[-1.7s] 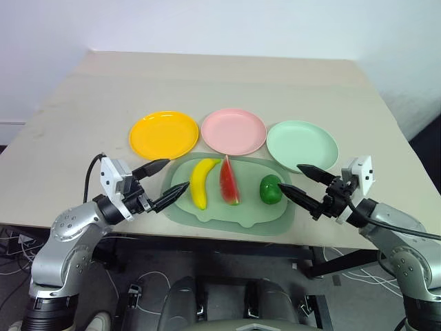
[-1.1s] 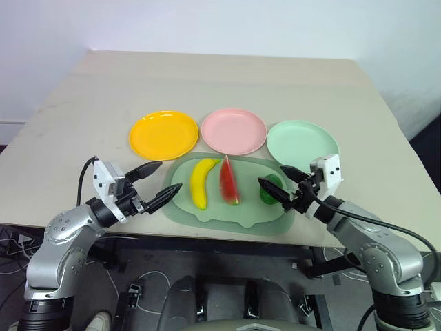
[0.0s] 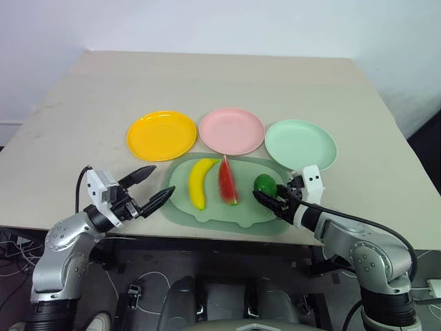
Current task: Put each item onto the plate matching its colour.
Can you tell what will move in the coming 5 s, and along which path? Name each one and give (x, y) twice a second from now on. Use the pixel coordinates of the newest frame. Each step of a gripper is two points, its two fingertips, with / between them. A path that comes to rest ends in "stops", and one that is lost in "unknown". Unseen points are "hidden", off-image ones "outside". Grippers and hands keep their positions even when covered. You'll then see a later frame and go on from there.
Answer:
green lime: (265, 188) (281, 165) (302, 136) hidden hidden hidden (294, 141) (294, 141) (294, 141) hidden hidden
red watermelon slice: (227, 182) (225, 182) (223, 182) (223, 182) (223, 182) (223, 182) (223, 182) (220, 182) (222, 182) (222, 167) (221, 142)
left gripper: (156, 166)/(175, 186) (152, 171)/(171, 192) (151, 173)/(170, 194) (153, 168)/(172, 189) (154, 164)/(173, 184) (156, 159)/(175, 179) (167, 149)/(187, 169) (170, 145)/(190, 165) (166, 163)/(185, 184) (162, 165)/(180, 185) (162, 160)/(181, 180)
right gripper: (253, 192)/(271, 185) (269, 168)/(287, 162) (289, 139)/(308, 132) (270, 147)/(289, 139) (249, 153)/(269, 145) (228, 160)/(249, 151) (210, 171)/(232, 162) (204, 185)/(225, 173) (207, 192)/(226, 178) (210, 176)/(226, 164) (211, 148)/(227, 140)

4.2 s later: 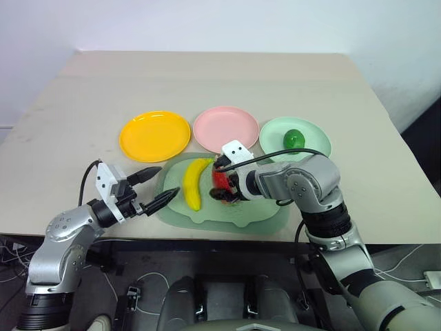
red watermelon slice: (222, 182) (222, 157) (221, 132) (213, 128) (206, 129) (205, 129) (204, 128) (206, 129) (210, 129) stops
yellow banana: (192, 183) (192, 183) (192, 183) (190, 182) (188, 182) (189, 182) (189, 181) (192, 181) (196, 181) (191, 177) (167, 157)
left gripper: (163, 168)/(180, 188) (162, 163)/(180, 183) (161, 158)/(181, 178) (166, 154)/(187, 174) (165, 155)/(188, 173) (160, 156)/(185, 171) (155, 157)/(181, 170) (156, 161)/(183, 169) (167, 167)/(193, 174) (177, 169)/(201, 176) (153, 154)/(174, 157)
right gripper: (209, 193)/(226, 179) (210, 165)/(227, 155) (212, 137)/(227, 130) (205, 132)/(219, 125) (204, 137)/(218, 128) (215, 143)/(233, 132) (227, 150)/(248, 137) (236, 164)/(256, 145) (243, 168)/(262, 149) (247, 167)/(267, 150) (241, 164)/(261, 147)

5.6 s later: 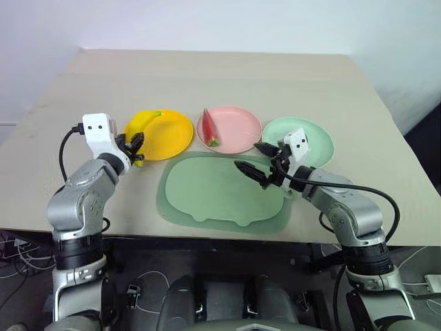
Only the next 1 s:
yellow banana: (139, 132) (150, 131) (152, 133)
left gripper: (125, 135)/(142, 133) (138, 132)/(154, 131) (138, 126)/(164, 131)

